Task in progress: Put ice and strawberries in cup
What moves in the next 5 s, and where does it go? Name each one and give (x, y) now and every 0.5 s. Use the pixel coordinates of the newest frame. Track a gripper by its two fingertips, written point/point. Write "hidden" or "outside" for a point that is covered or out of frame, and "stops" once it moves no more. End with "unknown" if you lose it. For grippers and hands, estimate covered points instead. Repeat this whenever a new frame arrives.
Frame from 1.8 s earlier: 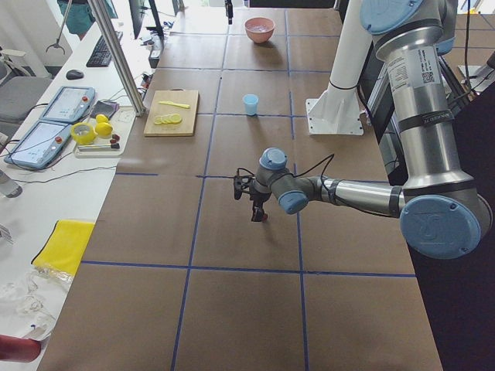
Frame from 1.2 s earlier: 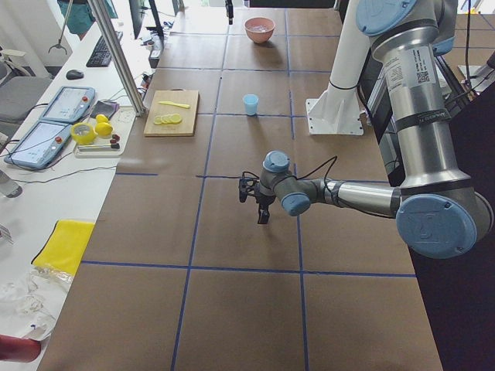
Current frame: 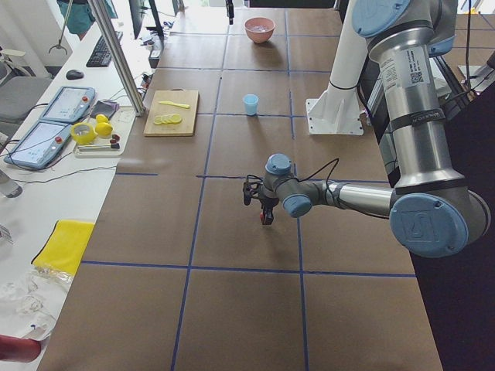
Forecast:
small red strawberry: (264, 217) (262, 204) (261, 192) (260, 179) (258, 146) (256, 113) (254, 96) (253, 97) hidden hidden hidden
robot's left gripper: (265, 223)/(264, 208) (264, 221)/(263, 212) (263, 215)/(262, 208) (258, 184)/(258, 177) (249, 137)/(248, 132) (253, 107)/(252, 102) (254, 96)/(253, 91) (252, 98)/(252, 93) (252, 98)/(252, 92) (251, 100)/(249, 88) (234, 112)/(235, 100)
robot's right gripper: (231, 25)/(229, 17) (232, 25)/(230, 17) (232, 25)/(230, 17) (233, 25)/(231, 18) (235, 21)/(233, 14) (238, 11)/(236, 4) (239, 10)/(236, 3) stops

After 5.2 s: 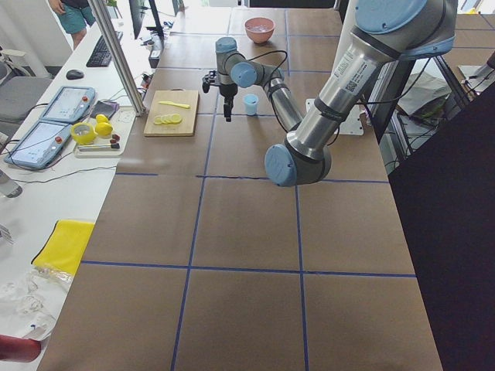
robot's left gripper: (228, 122)/(231, 109) (210, 147)/(216, 132) (195, 208)/(204, 187) (192, 251)/(201, 225) (202, 266)/(209, 239) (199, 276)/(209, 247) (203, 280)/(212, 251) (199, 283)/(207, 254) (197, 288)/(204, 258) (200, 285)/(207, 255) (201, 284)/(207, 254)

